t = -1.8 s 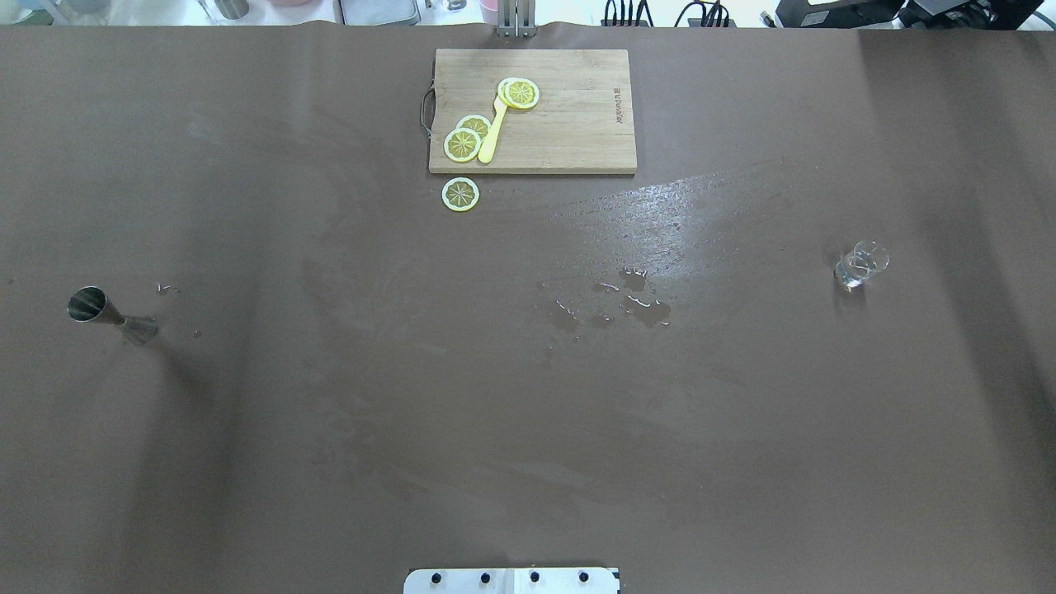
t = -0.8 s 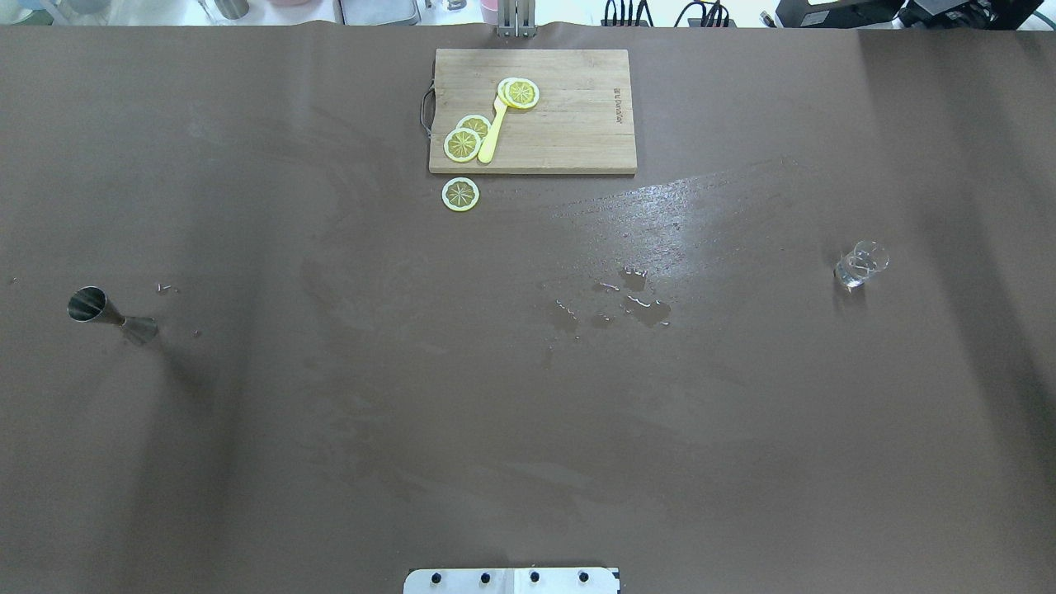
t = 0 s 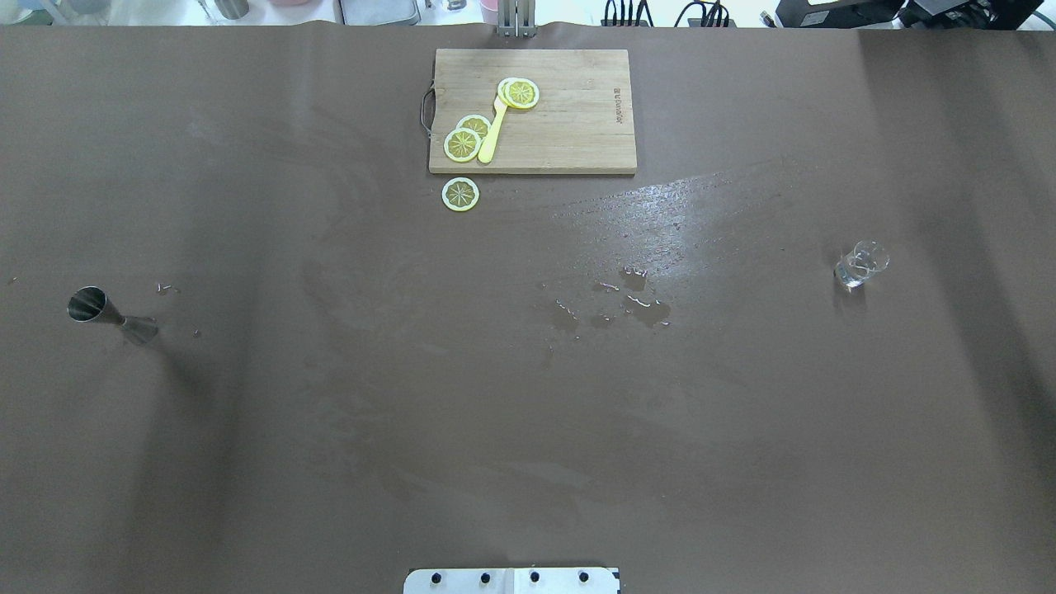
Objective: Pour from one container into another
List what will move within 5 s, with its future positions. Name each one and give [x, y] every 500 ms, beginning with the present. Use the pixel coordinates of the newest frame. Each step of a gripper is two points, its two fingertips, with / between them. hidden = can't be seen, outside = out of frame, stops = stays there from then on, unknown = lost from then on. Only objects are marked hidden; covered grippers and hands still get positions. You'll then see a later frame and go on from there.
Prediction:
right gripper: outside outside outside outside outside outside outside [1040, 162]/[1012, 212] [990, 184]/[973, 234] [942, 205]/[936, 255] [926, 216]/[928, 272]

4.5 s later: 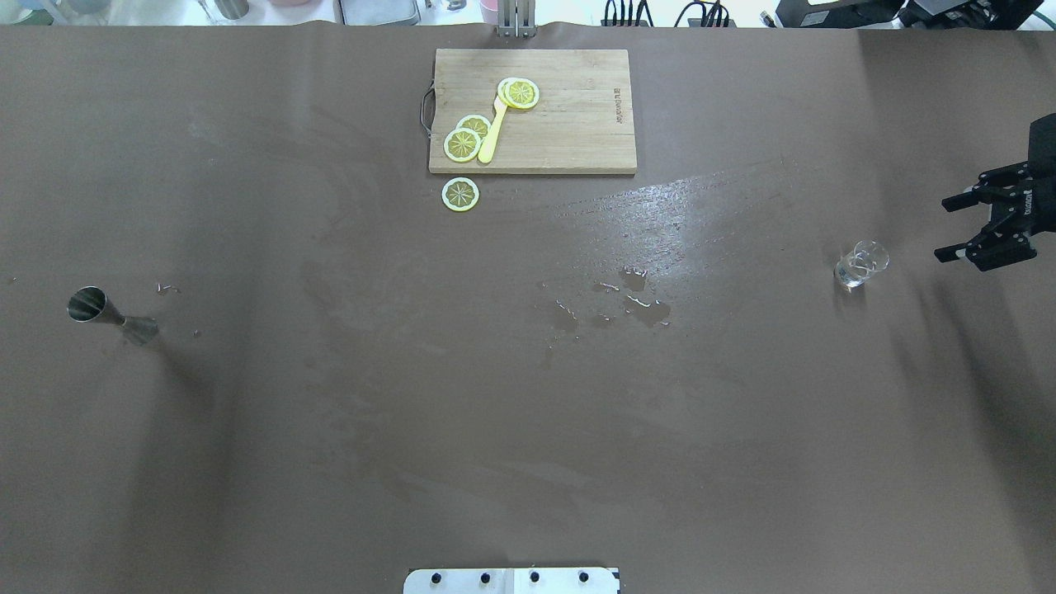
small clear glass cup: [860, 264] [860, 264] [860, 264] [860, 264] [860, 264] [860, 264] [860, 264] [860, 264] [860, 264] [860, 265] [876, 245]
left gripper: outside outside outside outside outside outside outside outside [0, 207]/[22, 259] [0, 240]/[37, 298] [6, 268]/[61, 333]
right gripper: [944, 205]/[937, 254] [927, 215]/[928, 271] [911, 226]/[918, 285] [898, 232]/[907, 291] [882, 228]/[891, 288] [860, 223]/[870, 282] [852, 232]/[862, 287] [850, 238]/[861, 289] [848, 245]/[858, 292] [848, 253]/[855, 289] [862, 234]/[868, 267]

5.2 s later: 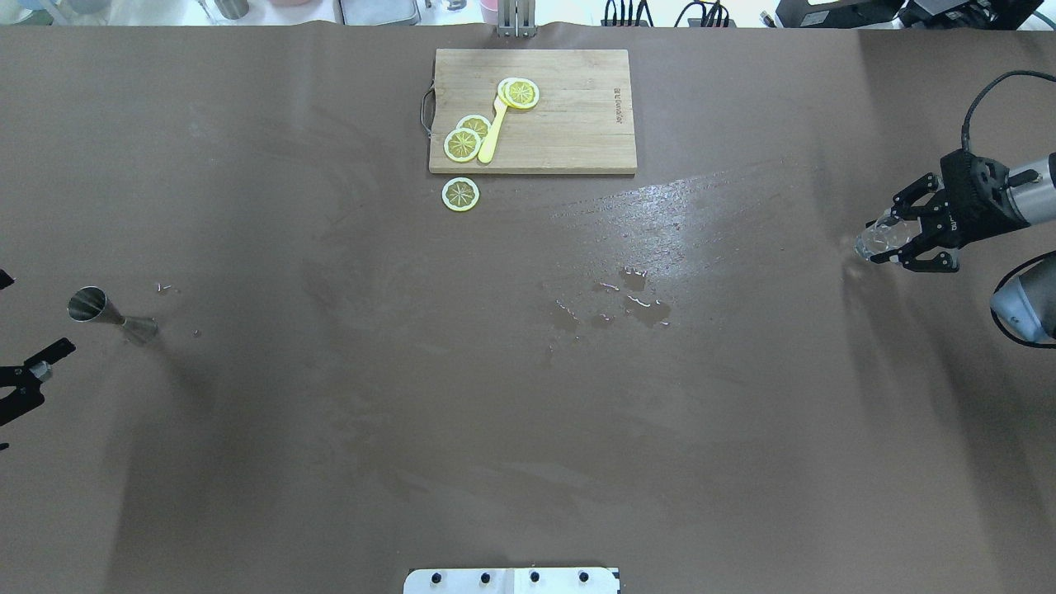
small clear glass cup: [883, 238] [885, 204] [877, 183] [850, 180] [830, 177] [820, 181] [809, 186] [793, 197] [760, 215] [746, 214] [751, 213]
left gripper: [8, 277]/[69, 343] [3, 317]/[51, 375] [0, 353]/[39, 404] [0, 385]/[41, 427] [0, 413]/[43, 443] [0, 430]/[43, 451] [0, 451]/[44, 458] [1, 486]/[49, 466] [23, 505]/[74, 473] [53, 501]/[104, 469] [77, 460]/[123, 429]
right gripper: [868, 226]/[873, 259] [870, 191]/[874, 226] [862, 168]/[866, 206] [836, 166]/[840, 203] [818, 161]/[820, 198] [812, 163]/[811, 203] [805, 167]/[801, 210] [791, 179]/[786, 222] [760, 198]/[750, 241] [748, 198]/[736, 243] [752, 196]/[739, 243]

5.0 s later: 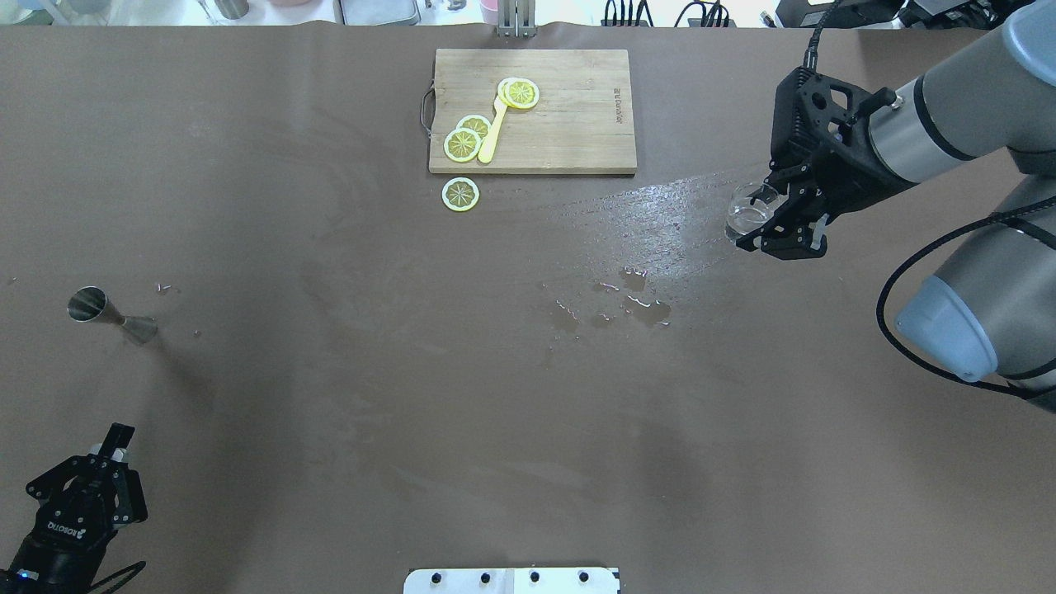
left gripper: [78, 459]/[124, 427] [82, 426]/[127, 398] [75, 394]/[140, 400] [60, 367]/[133, 378] [53, 348]/[127, 353] [59, 341]/[130, 341] [65, 333]/[133, 328] [72, 329]/[132, 323] [80, 325]/[130, 318] [85, 323]/[134, 315] [83, 322]/[136, 309]

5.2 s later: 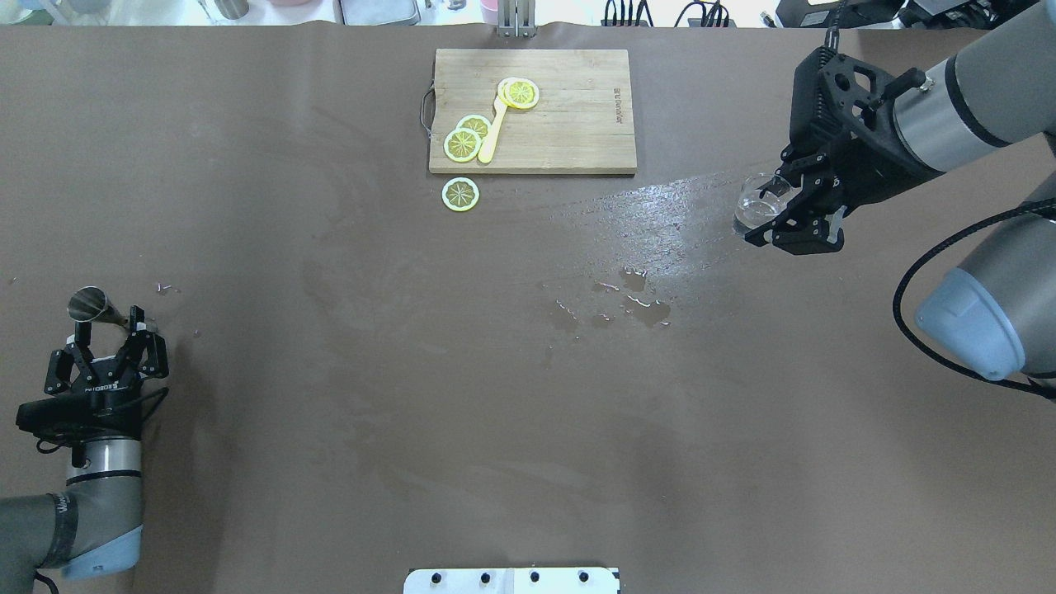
small clear glass cup: [761, 205] [757, 208] [754, 211] [746, 209] [735, 206] [722, 199] [701, 189] [668, 166] [648, 147] [644, 130] [644, 110]
steel double-cone jigger: [111, 314] [108, 312] [134, 299] [235, 275] [302, 256] [348, 233] [393, 190] [446, 145] [493, 135] [529, 138] [546, 141]
left gripper: [82, 322]/[135, 307] [103, 315]/[123, 300] [132, 304]/[150, 288] [231, 283]/[251, 270] [294, 267]/[313, 258] [340, 246]/[358, 239] [384, 206]/[402, 203] [434, 165]/[454, 162] [482, 156]/[501, 154] [518, 158]/[536, 157] [535, 160]/[553, 159]
right gripper: [762, 188]/[747, 238] [759, 192]/[744, 241] [756, 194]/[742, 244] [749, 193]/[736, 242] [739, 190]/[724, 239] [727, 182]/[711, 232] [707, 173]/[691, 225] [676, 148]/[662, 203] [658, 128]/[646, 183] [653, 111]/[644, 164] [654, 92]/[645, 143]

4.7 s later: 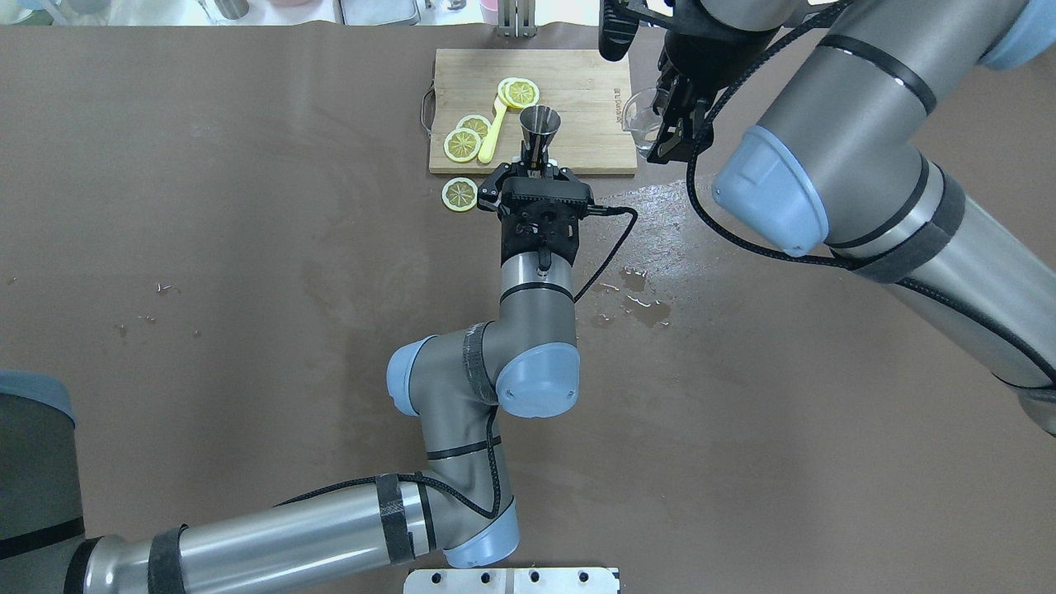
small clear glass cup: [650, 122] [638, 98] [620, 84] [609, 80] hidden hidden hidden hidden hidden hidden hidden
steel double-cone jigger: [538, 140] [554, 142] [557, 142] [558, 131] [559, 127] [561, 129] [563, 131] [559, 136] [549, 143] [544, 148] [543, 150]
left gripper: [526, 160]/[544, 158] [543, 160]/[561, 160] [544, 159]/[563, 160] [546, 145]/[564, 146] [547, 139]/[565, 141] [549, 140]/[567, 143] [550, 141]/[569, 145] [545, 146]/[563, 150] [535, 153]/[554, 158] stops
right gripper: [660, 104]/[650, 155] [648, 82]/[640, 131] [630, 67]/[622, 116] [617, 63]/[611, 110] [606, 61]/[601, 107] [593, 58]/[588, 104] [581, 56]/[576, 100] [568, 56]/[563, 101] [554, 59]/[549, 104] [546, 62]/[541, 107] [535, 63]/[530, 107]

